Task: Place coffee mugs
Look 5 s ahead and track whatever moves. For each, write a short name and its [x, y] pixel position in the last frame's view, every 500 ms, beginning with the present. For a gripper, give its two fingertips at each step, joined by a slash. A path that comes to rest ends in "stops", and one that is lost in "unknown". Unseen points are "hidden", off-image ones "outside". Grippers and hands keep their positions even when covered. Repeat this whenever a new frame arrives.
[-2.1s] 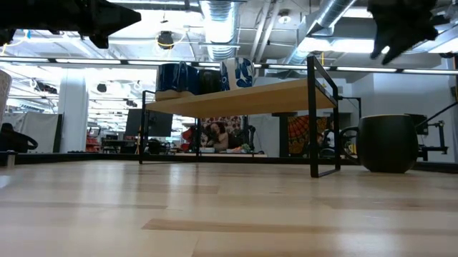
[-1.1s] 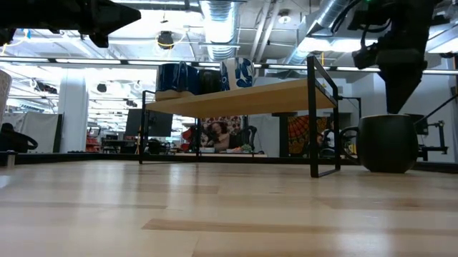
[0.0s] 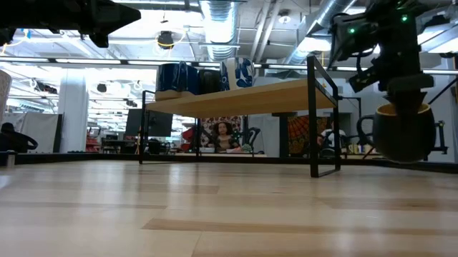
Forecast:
black round mug: [401, 133] [393, 85] [325, 50] [299, 62] [294, 68] [293, 69] [290, 64] [286, 60] [288, 65] stops
robot's right gripper: [405, 130]/[405, 130] [390, 80]/[390, 80] [322, 31]/[322, 32] [298, 56]/[298, 56] [296, 65]/[296, 66] [295, 65]/[296, 66] [291, 59]/[291, 60] [286, 53]/[286, 54] [287, 58]/[288, 60] [285, 62]/[286, 64] [279, 60]/[283, 66]

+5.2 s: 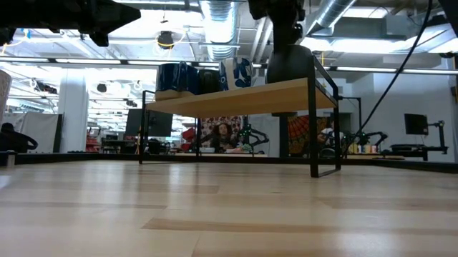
robot's right gripper: [279, 55]/[282, 62] [285, 29]/[288, 38] outside [351, 22]/[352, 26] [450, 33]/[444, 55] outside outside outside [454, 13]/[451, 17] outside [258, 47]/[260, 48]

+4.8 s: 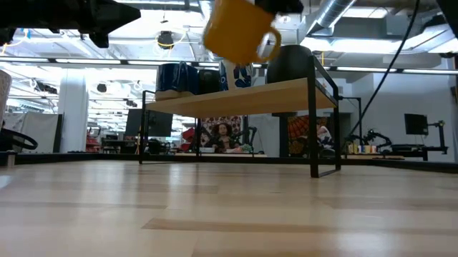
yellow mug: [239, 30] [238, 52] [241, 57] [238, 61] stops
robot's right gripper: [259, 28]/[261, 30] [256, 47]/[258, 49] [253, 52]/[257, 54] [249, 53]/[254, 56] [240, 48]/[249, 54] [263, 13]/[269, 18] [298, 19]/[298, 19] [285, 21]/[285, 21] [262, 50]/[263, 50] [258, 57]/[258, 57] [248, 54]/[248, 54]

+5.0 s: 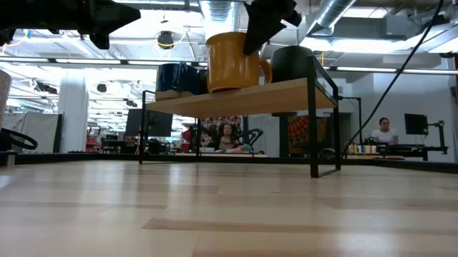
yellow mug: [236, 62] [232, 64] [231, 64] [231, 64] [229, 64] stops
robot's left gripper: [140, 13]/[140, 13] [140, 13]/[140, 13] [140, 13]/[140, 13] [140, 13]/[140, 13] [140, 13]/[140, 13] [139, 13]/[139, 13] [138, 8]/[138, 8] [137, 4]/[137, 4] [138, 7]/[138, 7] [149, 16]/[149, 16] [133, 4]/outside
robot's right gripper: [248, 54]/[248, 54] [234, 48]/[235, 48] [274, 67]/[274, 67] [259, 68]/[259, 68] [248, 66]/[248, 66] [255, 54]/[255, 54] [319, 33]/[319, 33] [375, 48]/[375, 48] [346, 27]/[346, 28] [326, 44]/[326, 45] [324, 42]/[324, 43]

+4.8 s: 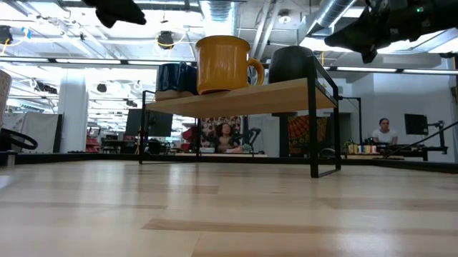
yellow mug: [226, 65] [226, 65] [226, 65] [226, 65] [226, 65] [226, 65] [226, 65] [225, 65] [224, 65] [216, 66] [216, 66]
beige floral mug: [1, 100] [1, 100] [1, 100] [1, 100] [66, 56] [130, 23] [194, 30] [258, 38] [272, 44] [268, 51] [266, 50]
robot's left gripper: [148, 20]/[147, 17] [85, 18]/outside [16, 78]/outside [13, 135]/outside [36, 138]/[33, 138] [172, 14]/[172, 13] [252, 3]/[252, 3] [277, 48]/[277, 47] [284, 49]/[283, 49] [274, 54]/[274, 54] [274, 54]/[273, 55]
robot's right gripper: [324, 42]/[324, 42] [325, 42]/[324, 43] [325, 42]/[324, 43] [325, 43]/[325, 44] [325, 43]/[325, 44] [325, 43]/[325, 44] [321, 50]/[321, 51] [319, 41]/[319, 42] stops

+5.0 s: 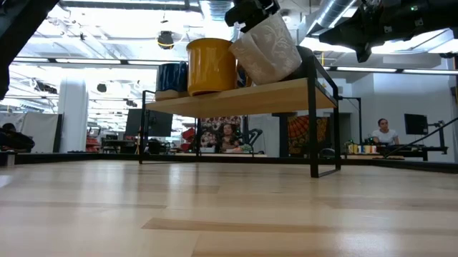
beige floral mug: [266, 50] [273, 55] [276, 56] stops
robot's left gripper: [274, 54]/[273, 55] [274, 54]/[271, 57] [277, 51]/[274, 56] [272, 33]/[269, 39] outside outside [140, 24]/[140, 24] [123, 42]/[123, 42] [121, 38]/[121, 38] [120, 64]/[120, 64] [115, 86]/[115, 86]
robot's right gripper: [319, 38]/[319, 39] [319, 38]/[319, 39] [319, 38]/[319, 39] [319, 38]/[319, 39] [319, 39]/[319, 40] [319, 39]/[319, 40] [319, 39]/[319, 40] [325, 44]/[325, 45] [351, 56]/[350, 56] [358, 82]/[357, 82] [357, 91]/[356, 92]

